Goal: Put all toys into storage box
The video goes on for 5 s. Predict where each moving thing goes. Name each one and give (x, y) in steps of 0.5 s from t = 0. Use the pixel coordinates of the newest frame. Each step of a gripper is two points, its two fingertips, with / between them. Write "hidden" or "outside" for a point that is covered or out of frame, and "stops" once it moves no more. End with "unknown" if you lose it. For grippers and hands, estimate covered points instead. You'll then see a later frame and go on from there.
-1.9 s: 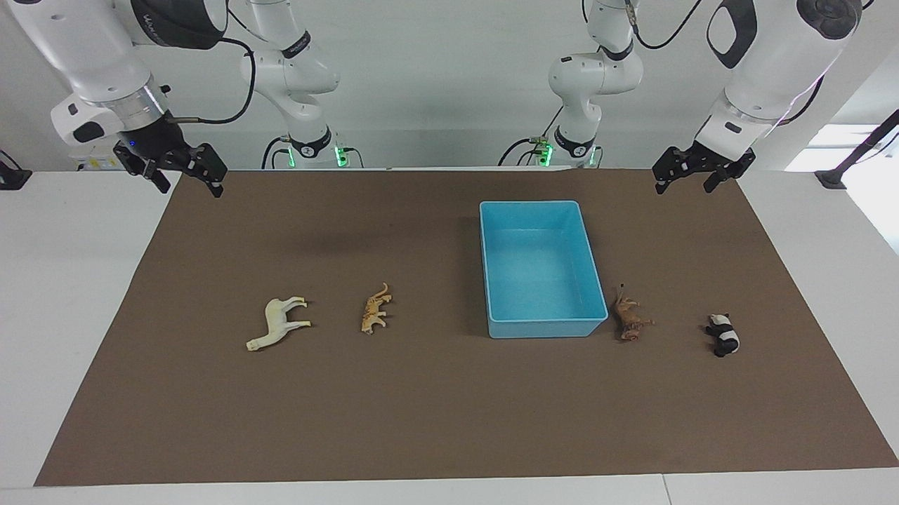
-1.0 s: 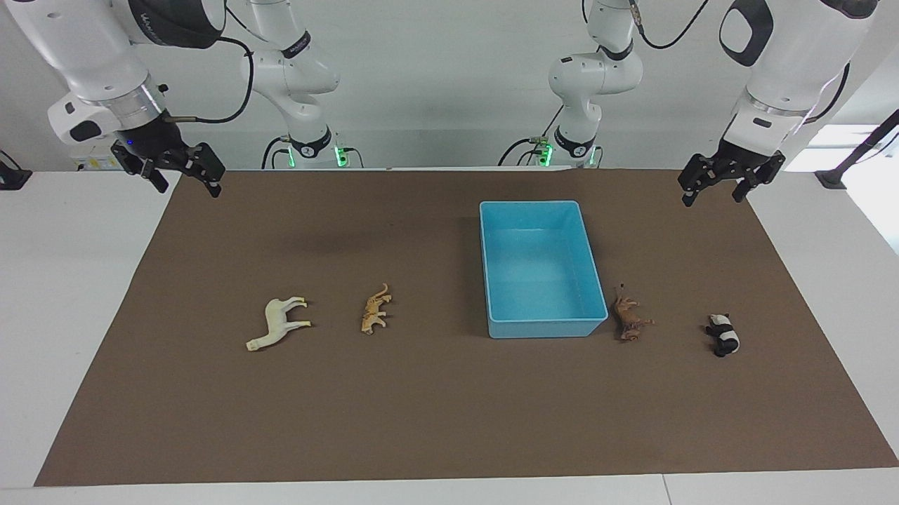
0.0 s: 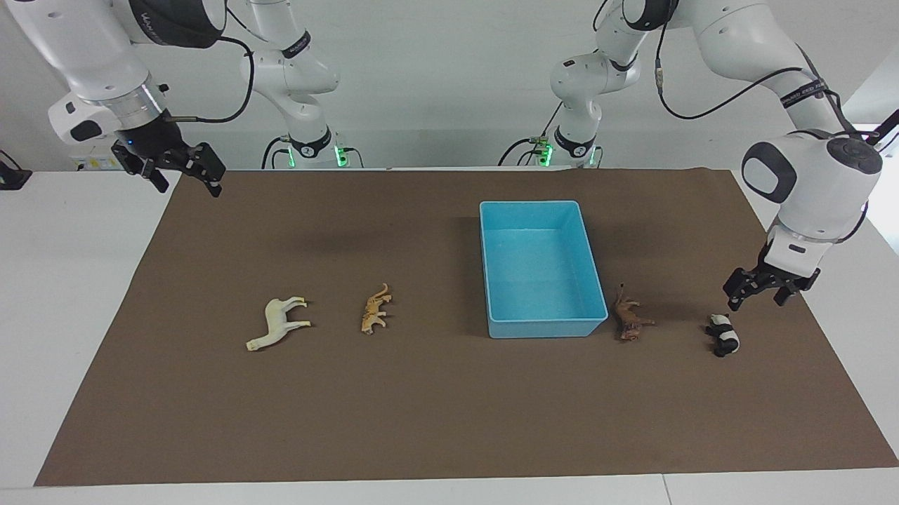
black and white toy panda: (723, 335) (723, 335) (723, 335) (721, 334) (719, 320) (614, 263) (569, 264) (563, 272) stops
robot's left gripper: (734, 318)/(776, 312) (710, 336)/(748, 331) (701, 335)/(739, 330) (708, 334)/(730, 331) (693, 305)/(714, 299) (582, 262)/(602, 252) (545, 265)/(573, 248) (648, 286)/(667, 261) (656, 307)/(689, 294) (624, 311)/(661, 309) (617, 321)/(654, 320)
robot's right gripper: (166, 189)/(216, 193) (167, 189)/(217, 193) (168, 189)/(218, 193) (168, 189)/(218, 193) (168, 189)/(217, 193) (168, 189)/(217, 193) (174, 206)/(223, 210) (228, 291)/(271, 292) (245, 315)/(287, 312) (254, 324)/(295, 316) (256, 323)/(296, 312)

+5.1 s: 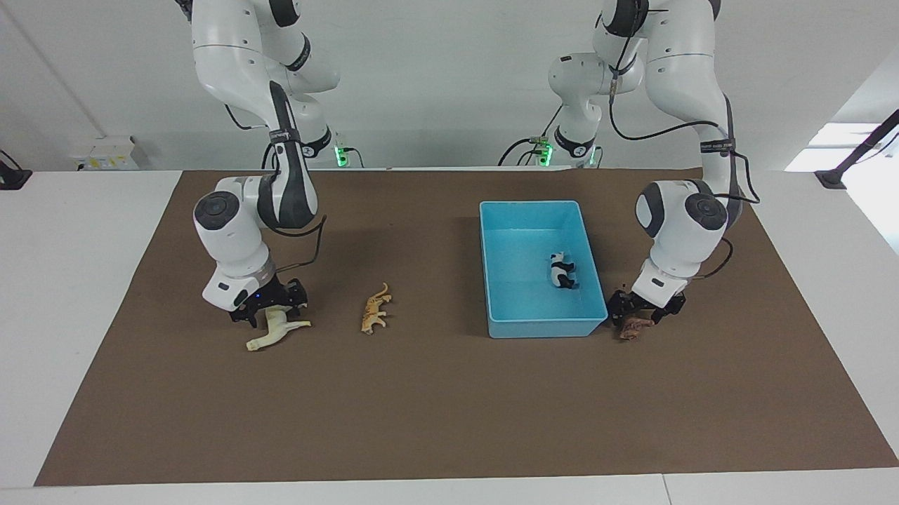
brown toy lion: (629, 318) (637, 320) (646, 304) (607, 272) (553, 274) (529, 288) (521, 294) stops
cream toy horse: (278, 321) (279, 322) (297, 315) (354, 288) (370, 282) (383, 278) (436, 271) (508, 264) (527, 255) stops
robot's left gripper: (618, 322)/(654, 320) (624, 324)/(649, 322) (651, 310)/(677, 305) (595, 276)/(617, 264) (562, 262)/(594, 244) (625, 222)/(663, 211) (645, 189)/(690, 186) (643, 193)/(688, 192) stops
robot's right gripper: (256, 324)/(296, 314) (271, 324)/(288, 320) (272, 324)/(291, 319) (344, 289)/(365, 285) (364, 281)/(385, 278) (406, 269)/(426, 266) (496, 252)/(514, 247) (519, 262)/(536, 259) (503, 235)/(544, 240) (420, 273)/(463, 282) (363, 308)/(401, 314)

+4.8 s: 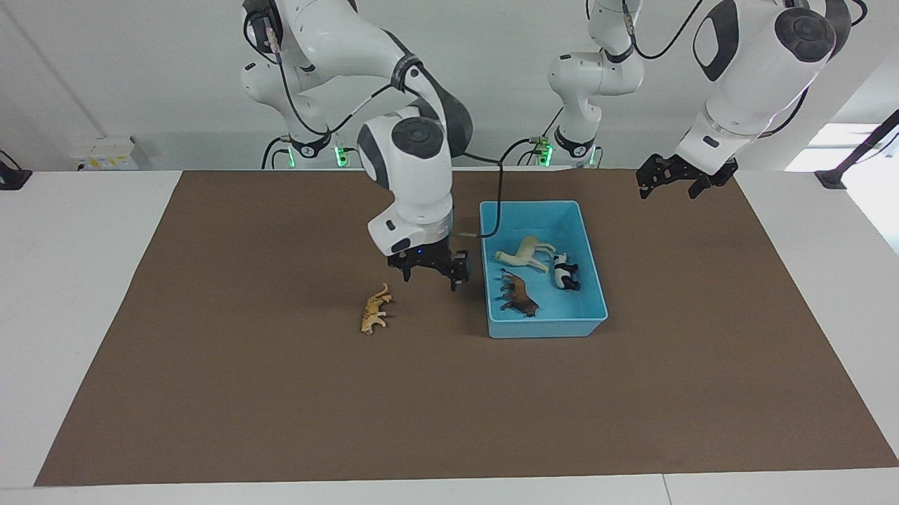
orange toy tiger: (375, 310) (375, 310) (375, 310) (374, 311) (372, 309) (436, 269) (517, 247) (513, 269) (508, 273) stops
robot's right gripper: (380, 302)/(420, 309) (347, 314)/(384, 320) (353, 313)/(390, 316) (367, 314)/(381, 315) (377, 310)/(381, 311) (459, 271)/(464, 271) (517, 256)/(520, 256) (508, 251)/(539, 250) (462, 260)/(505, 263) (296, 300)/(344, 297) (198, 286)/(249, 283)

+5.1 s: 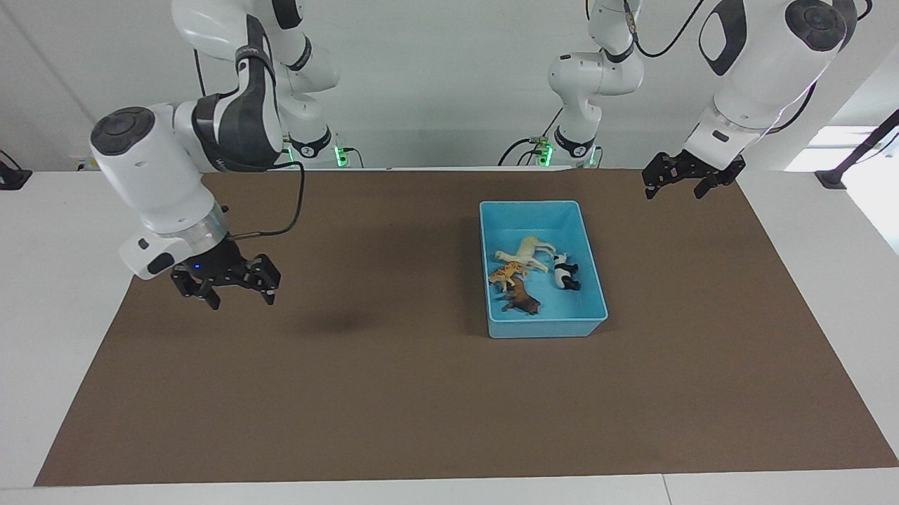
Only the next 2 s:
robot's right gripper: (196, 277)/(247, 274) (197, 208)/(246, 205) (173, 200)/(223, 198) stops

